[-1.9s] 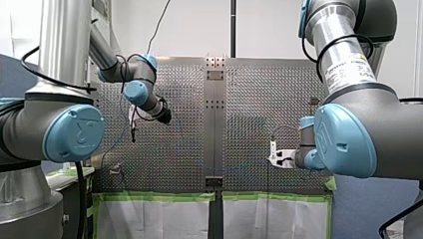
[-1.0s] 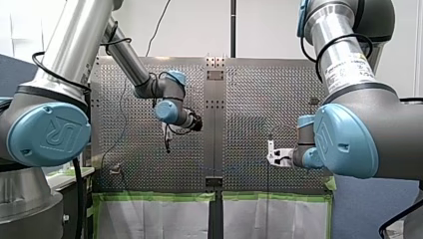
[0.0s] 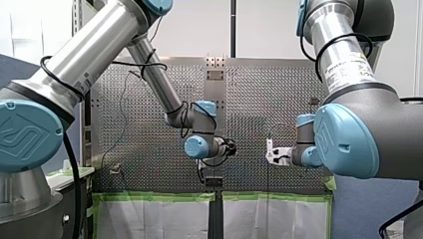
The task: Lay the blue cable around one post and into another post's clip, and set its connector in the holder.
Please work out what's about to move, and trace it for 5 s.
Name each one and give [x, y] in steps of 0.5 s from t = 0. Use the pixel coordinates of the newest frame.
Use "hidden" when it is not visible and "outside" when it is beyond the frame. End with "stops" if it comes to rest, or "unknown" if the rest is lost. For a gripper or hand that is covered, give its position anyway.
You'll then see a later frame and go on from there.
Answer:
robot's left gripper: [233, 147] [258, 153] [244, 167] [246, 167] [244, 163] [244, 164] [245, 165] [243, 165] [246, 165] [249, 164] [258, 169]
robot's right gripper: [277, 156] [278, 156] [278, 155] [278, 155] [277, 155] [277, 155] [277, 155] [277, 155] [277, 155] [280, 157] [285, 159]

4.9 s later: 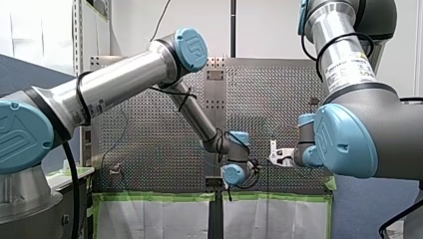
blue cable: [171, 117] [173, 116] [176, 115] [178, 114] [181, 114] [182, 114] stops
robot's left gripper: [256, 166] [264, 170] [270, 164] [271, 162] [271, 169] [270, 169] [271, 174] [269, 171] [269, 170] [267, 174] [261, 170]
robot's right gripper: [284, 158] [290, 160] [290, 163] [295, 160] [301, 162] [302, 164] [302, 168] [303, 164] [301, 171] stops

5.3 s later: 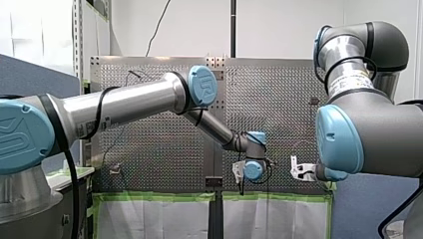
robot's left gripper: [263, 164] [263, 165] [261, 166] [259, 167] [259, 170] [257, 175] [260, 169] stops
robot's right gripper: [301, 174] [302, 171] [301, 166] [301, 162] [300, 161] [299, 161] [300, 158] [300, 157] [303, 156] [302, 158] [309, 160]

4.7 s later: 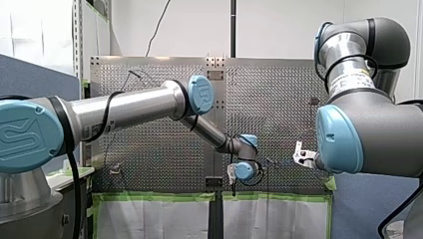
robot's left gripper: [258, 168] [262, 169] [264, 158] [264, 161] [268, 164] [270, 164] [271, 165] [272, 165] [269, 162] [264, 145] [253, 127]

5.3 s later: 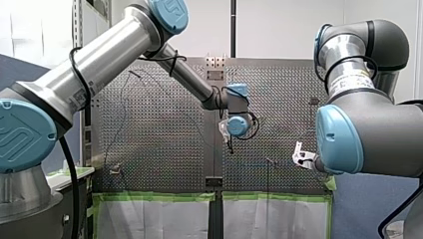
robot's left gripper: [251, 118] [245, 110] [236, 102] [226, 95] [215, 87] [205, 84] [195, 103] [182, 113] [172, 125] [169, 129] [169, 130]
robot's right gripper: [302, 161] [301, 161] [300, 161] [299, 161] [298, 160] [297, 160] [296, 160] [296, 158] [296, 152] [291, 135] [290, 116]

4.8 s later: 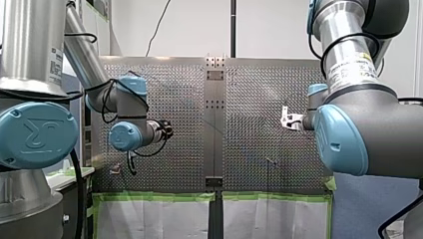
blue cable: [188, 114] [191, 114] [193, 115] [195, 117] [196, 119] [197, 121] [198, 123] [199, 126] stops
robot's right gripper: [290, 124] [293, 111] [300, 112] [302, 107] [305, 102] [309, 99] [309, 99] [316, 99] stops

